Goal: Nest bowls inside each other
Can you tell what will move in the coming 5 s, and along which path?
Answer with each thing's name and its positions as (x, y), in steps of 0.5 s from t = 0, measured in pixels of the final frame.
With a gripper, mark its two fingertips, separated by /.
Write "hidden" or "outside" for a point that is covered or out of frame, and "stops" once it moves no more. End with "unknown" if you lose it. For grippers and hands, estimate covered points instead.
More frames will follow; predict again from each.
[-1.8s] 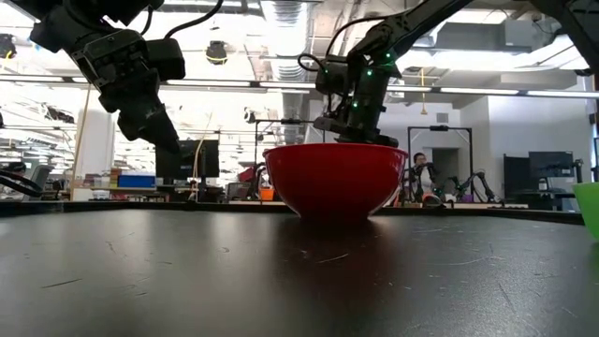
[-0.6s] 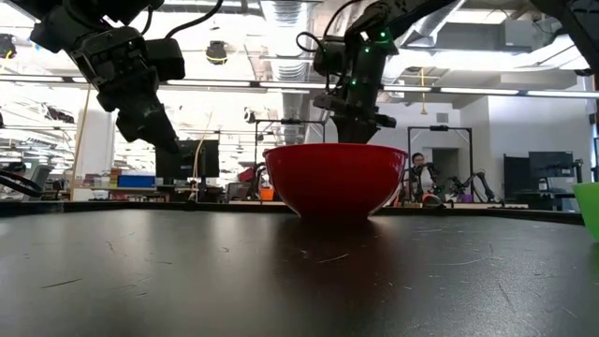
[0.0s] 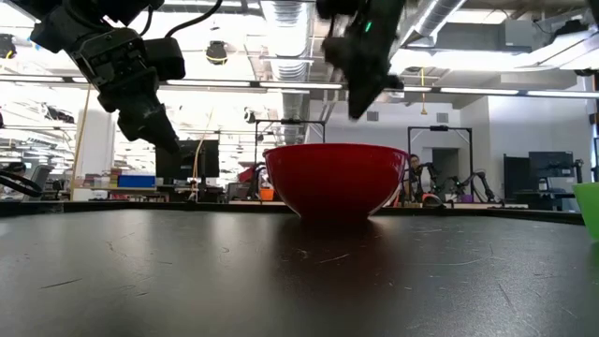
small green bowl: (592, 211) (592, 211) (592, 211) (592, 211) (592, 183) (492, 167) (393, 151) (333, 141) hidden hidden hidden
left gripper: (180, 154)/(175, 154) (187, 146)/(183, 147) (195, 138)/(190, 140) (201, 115)/(198, 134) (212, 104)/(209, 124) (209, 105)/(208, 124) (206, 106)/(207, 124) (203, 108)/(204, 126) (200, 111)/(201, 129) (199, 110)/(201, 128) (199, 101)/(201, 119)
right gripper: (351, 118)/(358, 120) outside outside outside outside outside outside (356, 146)/(360, 146) (356, 159)/(360, 159) (355, 157)/(361, 157) (351, 156)/(363, 158)

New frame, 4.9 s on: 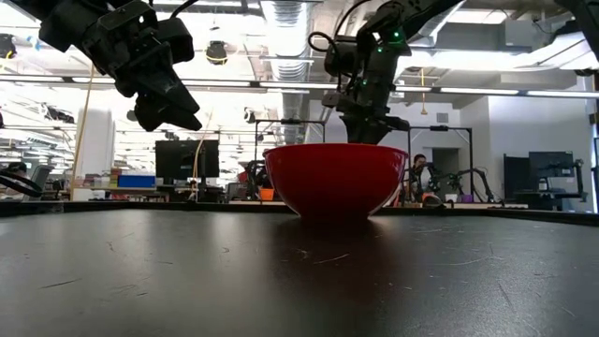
left gripper: (199, 110)/(201, 128) (196, 64)/(200, 81) (193, 18)/(200, 35) (182, 18)/(188, 35) (165, 48)/(170, 68) (157, 69)/(160, 90) (159, 76)/(162, 98) (162, 84)/(164, 105) (164, 89)/(166, 110) stops
right gripper: (351, 156)/(363, 158) outside outside outside outside (445, 92)/(443, 102) (454, 104)/(452, 113) (463, 115)/(461, 124) (469, 122)/(467, 130) stops

